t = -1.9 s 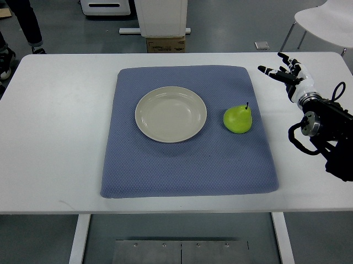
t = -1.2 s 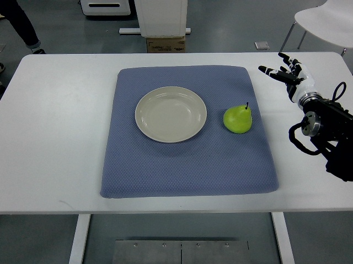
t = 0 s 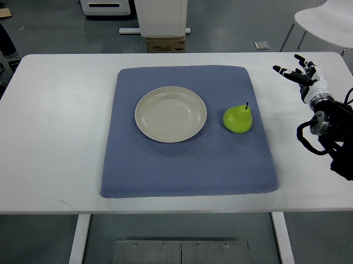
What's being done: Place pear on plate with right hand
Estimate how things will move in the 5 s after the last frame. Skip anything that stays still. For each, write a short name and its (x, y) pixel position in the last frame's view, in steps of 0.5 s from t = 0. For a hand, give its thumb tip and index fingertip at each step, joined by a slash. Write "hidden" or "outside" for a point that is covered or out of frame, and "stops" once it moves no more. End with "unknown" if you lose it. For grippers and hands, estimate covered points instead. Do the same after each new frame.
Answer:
right robot hand: (274, 67)/(295, 56) (270, 60)/(291, 46) (269, 62)/(290, 48) (275, 64)/(295, 48) (282, 66)/(300, 48) (297, 74)/(312, 48) (289, 112)/(293, 77) (265, 129)/(271, 92) (250, 130)/(256, 95) (238, 135)/(243, 100) (234, 134)/(239, 102)

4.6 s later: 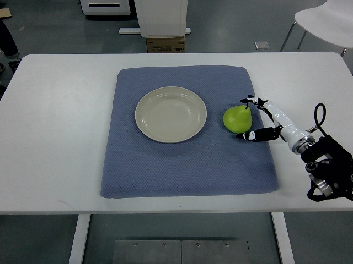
green pear: (238, 119) (238, 118) (238, 118) (239, 118) (243, 105) (249, 78) (208, 79) (174, 95) (171, 106) (177, 109) (173, 109)
right robot hand: (237, 135)/(241, 101) (234, 134)/(238, 102) (231, 133)/(235, 103) (230, 131)/(234, 104) (235, 119)/(239, 92) (240, 94)/(244, 65) (199, 95)/(202, 65) (167, 111)/(169, 82) (164, 121)/(166, 93) (171, 121)/(172, 92) (171, 118)/(171, 84)

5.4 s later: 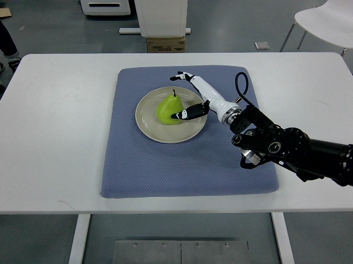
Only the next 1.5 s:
right robot hand: (172, 116)/(170, 79) (209, 97)/(213, 72) (246, 78)/(256, 64) (275, 64)/(290, 59)

